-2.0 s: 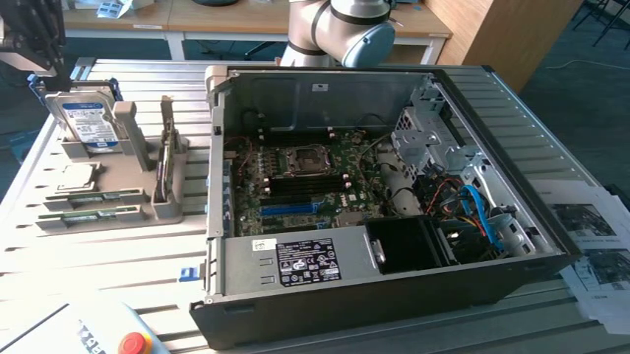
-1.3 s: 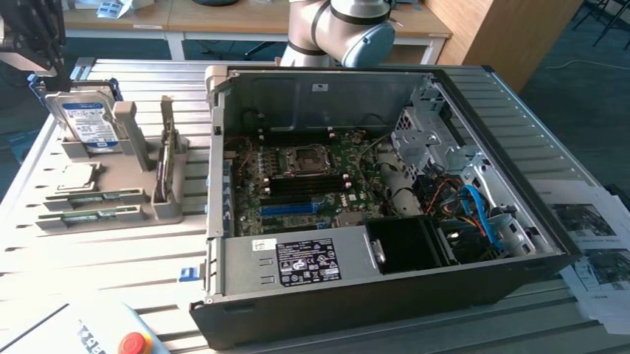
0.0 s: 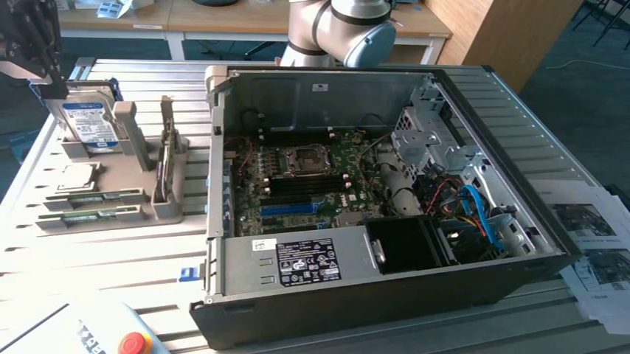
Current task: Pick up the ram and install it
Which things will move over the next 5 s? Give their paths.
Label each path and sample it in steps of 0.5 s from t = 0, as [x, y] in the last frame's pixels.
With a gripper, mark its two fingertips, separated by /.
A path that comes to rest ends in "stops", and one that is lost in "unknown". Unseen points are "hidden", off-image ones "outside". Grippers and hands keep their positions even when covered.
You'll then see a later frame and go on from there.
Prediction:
gripper: [81, 103]/[81, 103] [80, 105]/[80, 105] [80, 106]/[80, 106] [81, 111]/[81, 111] [81, 112]/[81, 112] [81, 112]/[81, 112] [83, 111]/[80, 113] stops

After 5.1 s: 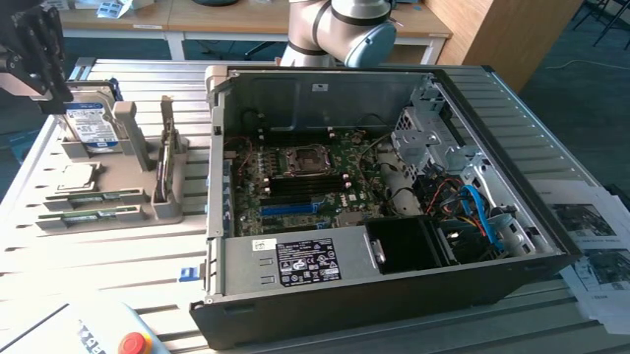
gripper: [86, 108]/[78, 117] [87, 117]/[80, 126] [92, 132]/[84, 142] [93, 138]/[86, 147] [95, 144]/[88, 153] [97, 149]/[90, 158] [98, 153]/[92, 163] [100, 158]/[93, 168] [101, 162]/[95, 172] [103, 167]/[96, 176] [104, 171]/[98, 181]

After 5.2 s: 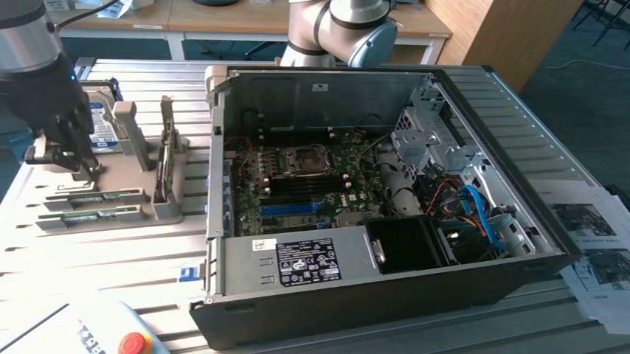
gripper: [105, 172]/[99, 182] [106, 174]/[99, 184] [105, 175]/[99, 185] [103, 178]/[97, 188] [103, 179]/[97, 189] [104, 183]/[98, 193] [106, 187]/[100, 198] [107, 191]/[101, 202] stops

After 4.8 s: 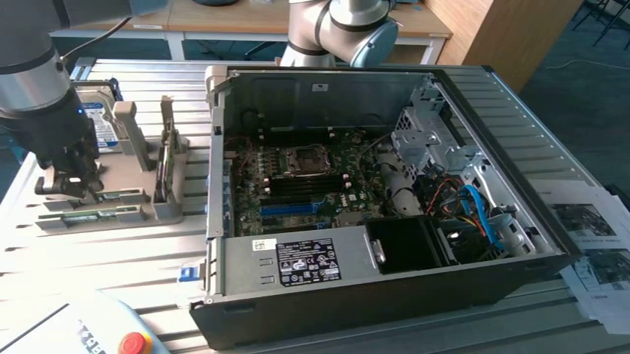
gripper: [107, 195]/[101, 205] [109, 198]/[103, 209] [111, 202]/[106, 212] [113, 205]/[107, 215] stops

